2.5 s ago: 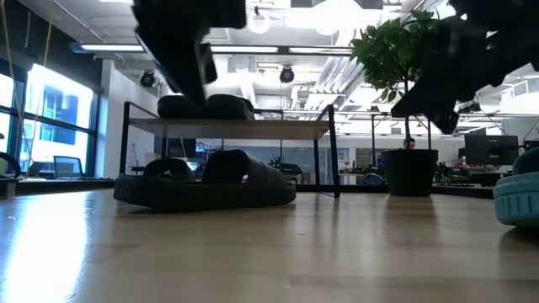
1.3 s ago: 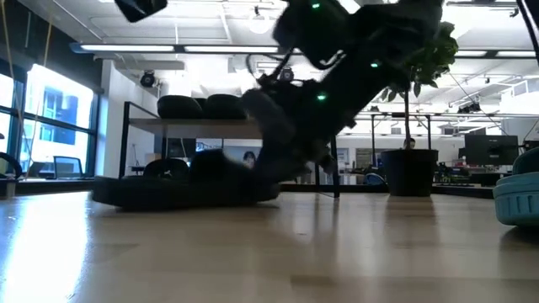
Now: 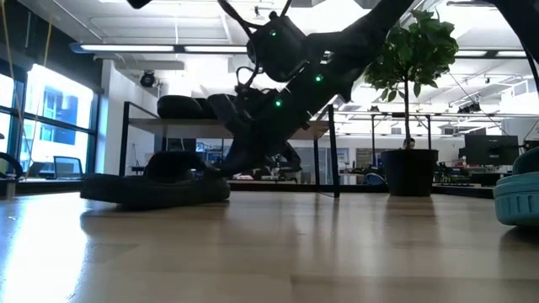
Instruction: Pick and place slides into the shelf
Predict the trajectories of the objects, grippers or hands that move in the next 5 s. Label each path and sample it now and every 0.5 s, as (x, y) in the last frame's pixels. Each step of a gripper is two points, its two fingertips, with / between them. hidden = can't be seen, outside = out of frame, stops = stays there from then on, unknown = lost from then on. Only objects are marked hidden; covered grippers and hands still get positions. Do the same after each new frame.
black slide sandal: (160, 185) (152, 184) (152, 184) (152, 184) (157, 185) (164, 184) (172, 183) (181, 182) stops
robot's left gripper: outside (142, 4)/(142, 3) (160, 87)/(148, 88) (171, 141)/(156, 153) (174, 167)/(167, 176) (180, 174)/(180, 175) (181, 168)/(181, 168) (188, 170)/(188, 170) (189, 171)/(189, 172) (182, 130)/(183, 136) (159, 21)/(153, 14)
robot's right gripper: (220, 174)/(220, 174) (215, 168)/(215, 168) (238, 105)/(238, 105) (273, 77)/(273, 77) (281, 70)/(281, 70) (282, 71)/(282, 71) (298, 77)/(298, 77) (314, 69)/(314, 69) (315, 70)/(315, 70) (279, 80)/(279, 80) (262, 121)/(262, 121)

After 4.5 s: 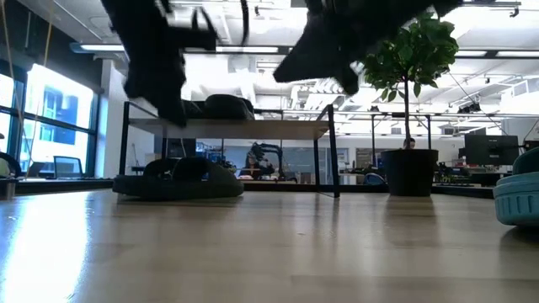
black slide sandal: (183, 182) (183, 182) (183, 182) (183, 182) (189, 182) (196, 182) (199, 181) (203, 181) stops
robot's left gripper: (184, 124)/(184, 130) (152, 17)/(146, 9) (47, 98)/(42, 96) (98, 190)/(97, 190) (125, 205)/(125, 205) (162, 196)/(162, 196) (179, 190)/(179, 190) (187, 187)/(187, 187) (176, 191)/(173, 189) (189, 91)/(181, 73) outside
robot's right gripper: (274, 79)/(274, 79) (261, 129)/(261, 129) (261, 137)/(261, 137) (302, 131)/(302, 131) (335, 112)/(335, 112) (337, 111)/(337, 111) (337, 112)/(337, 112) (338, 112)/(338, 112) (338, 112)/(338, 112) stops

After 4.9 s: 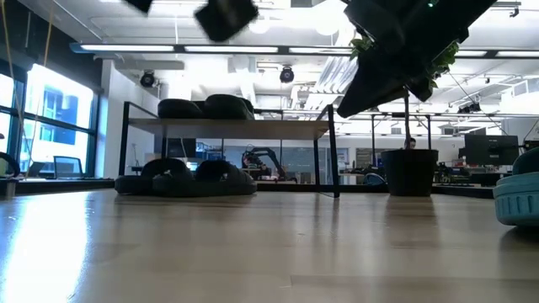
teal slide sandal: (522, 192) (522, 192) (522, 192) (522, 192) (522, 192) (522, 192) (522, 192) (523, 192) (526, 192) (529, 188) (514, 138)
robot's right gripper: (339, 115)/(339, 115) (350, 73)/(350, 73) (348, 66)/(348, 66) (376, 13)/(376, 13) outside outside outside outside outside outside outside

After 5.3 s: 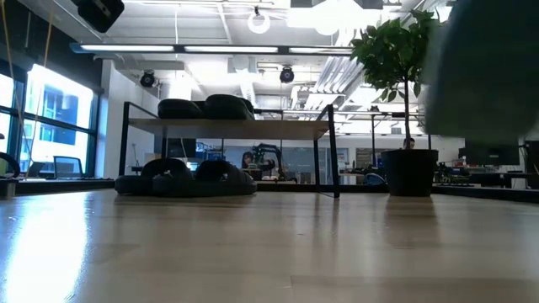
black slide sandal: (205, 181) (205, 181) (205, 181) (205, 181) (205, 181) (197, 180) stops
teal slide sandal: (488, 72) (312, 19) (271, 143) (239, 175) (253, 176) (234, 174) (239, 178) stops
robot's right gripper: (514, 55)/(514, 55) outside (269, 117)/(269, 117) (268, 153)/(268, 153) (275, 156)/(275, 156) (256, 155)/(256, 155) (265, 157)/(265, 157) (259, 163)/(261, 162) (254, 165)/(260, 162) (251, 166)/(257, 162) (249, 165)/(255, 161)

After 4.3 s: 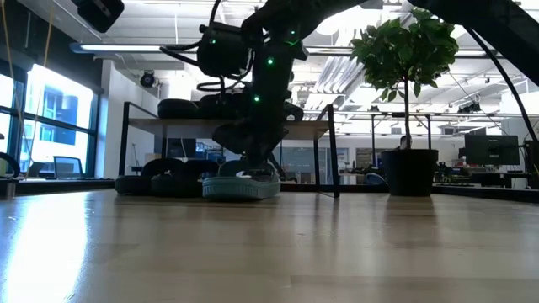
robot's right gripper: (253, 166)/(259, 162) (250, 165)/(257, 162) (251, 153)/(257, 148) (304, 30)/(309, 34) outside outside outside outside outside outside outside

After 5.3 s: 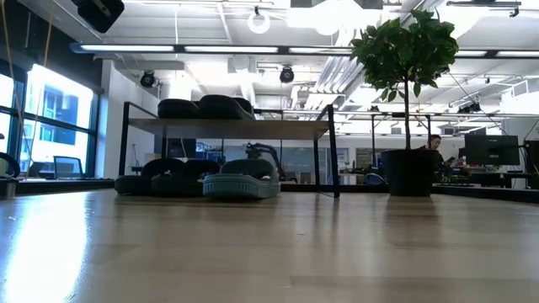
teal slide sandal: hidden (311, 4) (319, 48) (330, 103) (332, 143) (322, 161) (318, 159) (318, 162) (316, 168) (319, 170) (320, 171)
robot's right gripper: outside outside outside (285, 61)/(285, 61) (321, 136)/(321, 136) (314, 150)/(314, 150) (306, 151)/(306, 151) (303, 164)/(303, 164) (305, 165)/(305, 165) (314, 169)/(314, 169) (316, 170)/(316, 170)

